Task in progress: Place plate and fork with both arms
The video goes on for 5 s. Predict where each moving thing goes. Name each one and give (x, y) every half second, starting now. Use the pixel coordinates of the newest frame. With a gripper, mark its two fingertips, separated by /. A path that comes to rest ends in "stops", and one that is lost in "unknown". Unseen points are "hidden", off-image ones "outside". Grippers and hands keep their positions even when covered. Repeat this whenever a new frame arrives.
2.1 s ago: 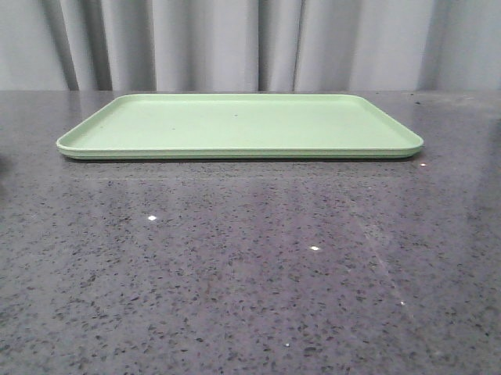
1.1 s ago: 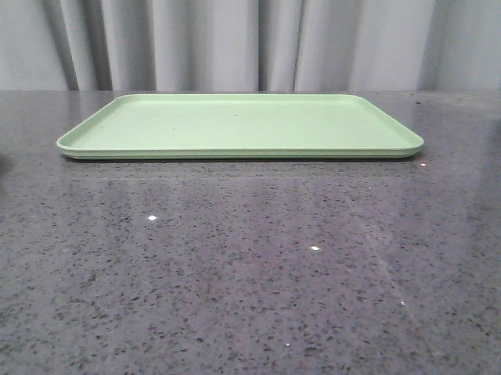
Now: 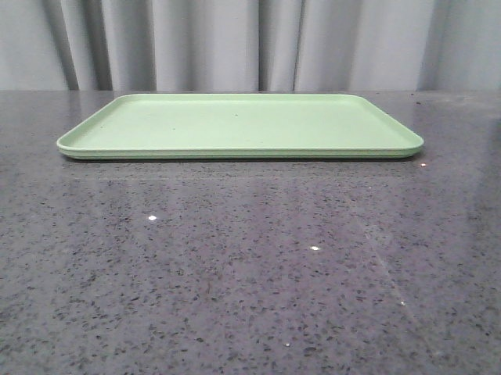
cream round plate: hidden hidden (2, 145) (3, 67) (18, 7) (115, 46) (223, 52) (230, 98) (228, 108) (227, 114) (227, 115)
yellow plastic fork: hidden hidden hidden hidden hidden (155, 38) (248, 48) (254, 95) (251, 106) (250, 112) (250, 113)
light blue spoon: hidden hidden hidden hidden hidden (121, 40) (219, 48) (226, 95) (224, 105) (223, 112) (223, 112)
robot's left gripper: outside outside outside outside outside outside/(1, 33) (123, 43)/(125, 41) (140, 86)/(141, 85) (139, 95)/(140, 94) (140, 106)/(141, 105) (140, 106)/(141, 105)

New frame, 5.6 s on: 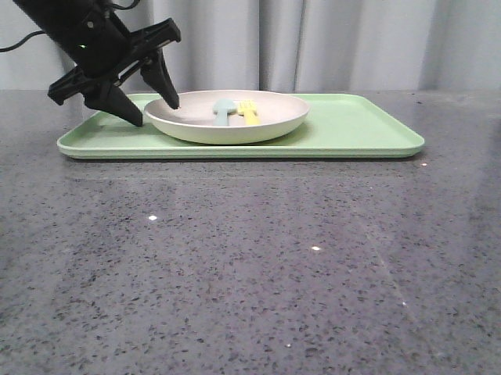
robot's left gripper: (127, 112)/(155, 94) (52, 21)/(87, 5) outside outside outside stops
robot's right gripper: outside outside outside outside outside outside outside (248, 10)/(279, 12) (236, 76)/(265, 77) (230, 119)/(258, 119) (229, 124)/(258, 123)

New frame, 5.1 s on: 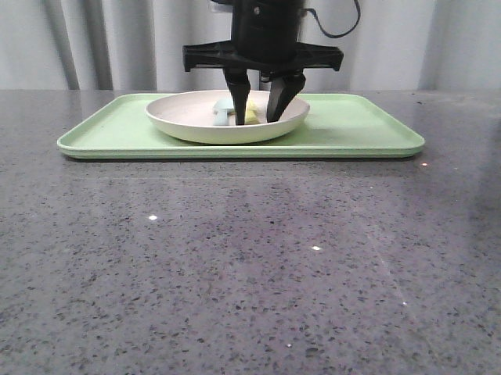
yellow plastic fork: (250, 114) (250, 114) (250, 115) (250, 114) (251, 102) (259, 67) (282, 53) (310, 45) (348, 73) (359, 104) (353, 112)
robot's right gripper: (228, 130)/(257, 129) (226, 135)/(254, 135) (231, 136)/(250, 136) (230, 135)/(250, 135) (230, 104)/(250, 104) (238, 75)/(258, 76) (267, 65)/(285, 65) (298, 48)/(316, 48) (346, 84)/(365, 82) (347, 127)/(366, 125) (342, 124)/(360, 123)

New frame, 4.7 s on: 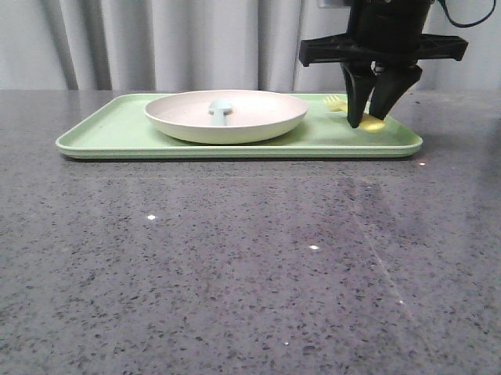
yellow plastic fork: (355, 114) (352, 111) (350, 116) (348, 120) (347, 124) stops
robot's right gripper: (345, 127)/(364, 126) (341, 124)/(360, 123) (338, 134)/(356, 133) (337, 135)/(355, 134) (337, 135)/(355, 134) (336, 135)/(355, 134) (331, 135)/(359, 134) (366, 49)/(397, 46) outside outside outside

